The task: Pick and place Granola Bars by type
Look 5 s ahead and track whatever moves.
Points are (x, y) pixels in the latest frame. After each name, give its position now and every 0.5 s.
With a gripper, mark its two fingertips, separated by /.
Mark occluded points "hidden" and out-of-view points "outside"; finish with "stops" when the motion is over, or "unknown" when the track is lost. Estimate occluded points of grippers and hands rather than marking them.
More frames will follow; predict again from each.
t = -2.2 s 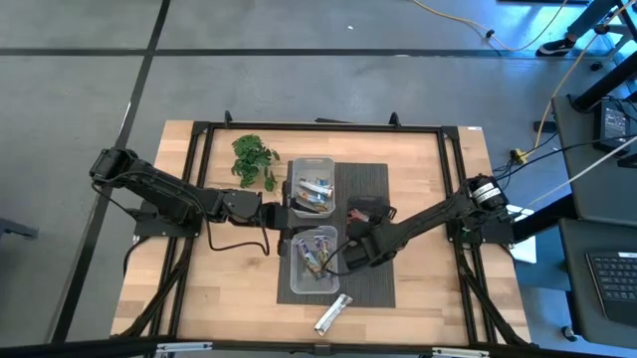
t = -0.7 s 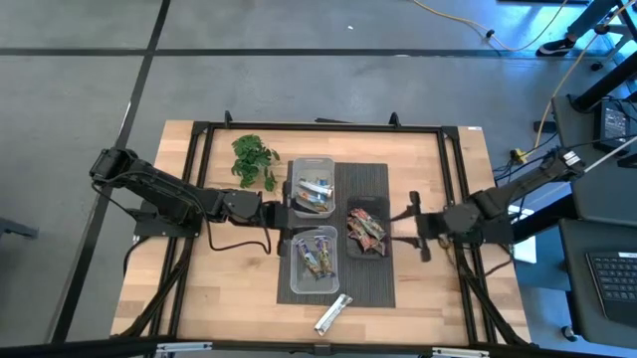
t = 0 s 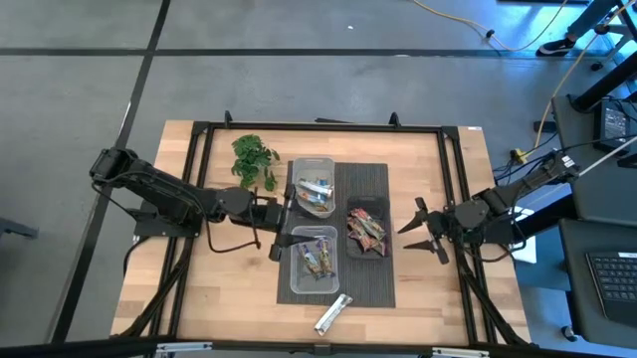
robot's left gripper: (321, 220)/(318, 238) (322, 218)/(318, 237) (334, 211)/(335, 229) (361, 239)/(363, 257) (363, 262)/(366, 279) (345, 288)/(350, 303) (340, 300)/(346, 315) (333, 310)/(338, 327) (313, 316)/(320, 332) (306, 314)/(311, 331) (308, 312)/(312, 330)
robot's right gripper: (404, 248)/(398, 234) (404, 248)/(398, 233) (404, 248)/(398, 233) (404, 248)/(399, 233) (404, 248)/(399, 234) (404, 248)/(399, 233) (405, 248)/(399, 233) (405, 248)/(399, 234) (404, 248)/(399, 234) (403, 248)/(398, 233) (396, 264)/(389, 249)

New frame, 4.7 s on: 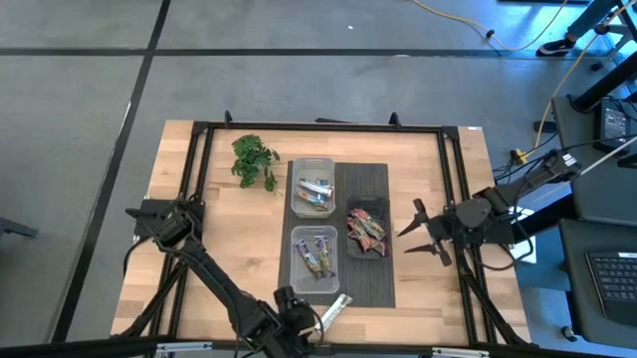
silver-wrapped granola bar: (333, 314) (333, 314) (333, 314) (333, 314) (333, 314) (333, 313) (332, 311) (334, 311) (335, 310) (343, 306) (355, 299)
robot's left gripper: (307, 313)/(311, 331) (309, 311)/(313, 329) (312, 308)/(316, 326) (314, 304)/(318, 322) (315, 303)/(319, 321) (315, 303)/(319, 321) (315, 303)/(319, 321) (315, 303)/(319, 321) (315, 303)/(319, 321) (319, 308)/(324, 326) (332, 319)/(335, 338)
robot's right gripper: (404, 252)/(398, 237) (387, 281)/(379, 266) (373, 324)/(362, 311) (360, 326)/(349, 317) (344, 318)/(335, 306) (341, 314)/(332, 301) (339, 309)/(332, 297) (340, 307)/(333, 297) (337, 306)/(333, 300) (347, 309)/(343, 303) (360, 299)/(357, 294)

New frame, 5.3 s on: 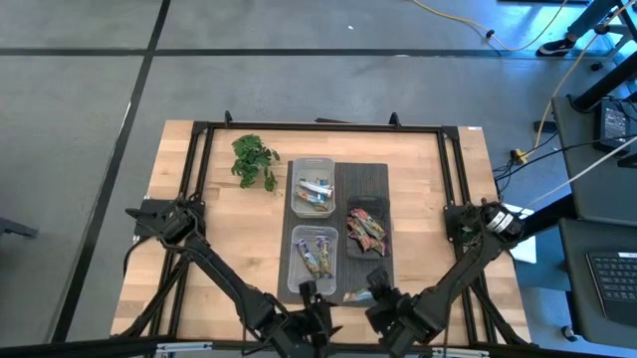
silver-wrapped granola bar: (362, 294) (367, 291) (361, 293) (359, 292) (360, 293) (360, 266) hidden hidden hidden hidden (312, 178)
robot's left gripper: (338, 307)/(341, 326) (350, 282)/(353, 300) (354, 276)/(356, 292) (359, 284)/(360, 294) (360, 289)/(361, 295) (360, 276)/(361, 281) (340, 201)/(343, 205) (319, 173)/(322, 174) (317, 172)/(320, 174) (314, 167)/(322, 175) (343, 205)/(345, 218)
robot's right gripper: (371, 292)/(369, 288) (375, 289)/(375, 284) (366, 295)/(366, 289) (362, 290)/(361, 284) (364, 294)/(363, 288) (395, 264)/(393, 254) (412, 243)/(412, 232) (421, 227)/(421, 217) (418, 228)/(419, 218) (409, 242)/(410, 231) (406, 255)/(403, 244)

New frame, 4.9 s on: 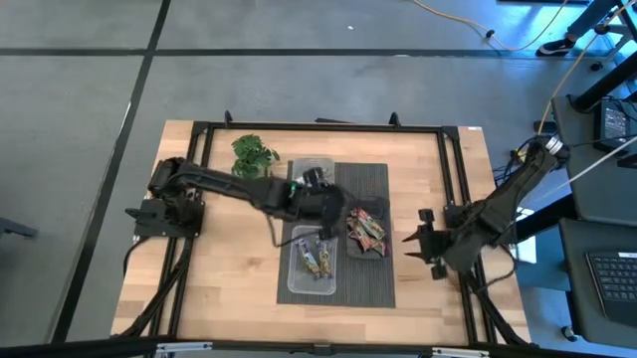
robot's left gripper: (334, 191)/(338, 202) (355, 223)/(354, 237) (358, 236)/(355, 251) (300, 203)/(301, 216) (260, 187)/(261, 198) (254, 185)/(255, 196) (250, 172)/(252, 182) stops
robot's right gripper: (405, 254)/(403, 242) (417, 257)/(411, 246) (417, 257)/(411, 246) (417, 257)/(411, 245) (417, 250)/(411, 238) (409, 255)/(403, 244) (410, 239)/(404, 228) (407, 225)/(403, 214) (401, 219)/(399, 208) stops

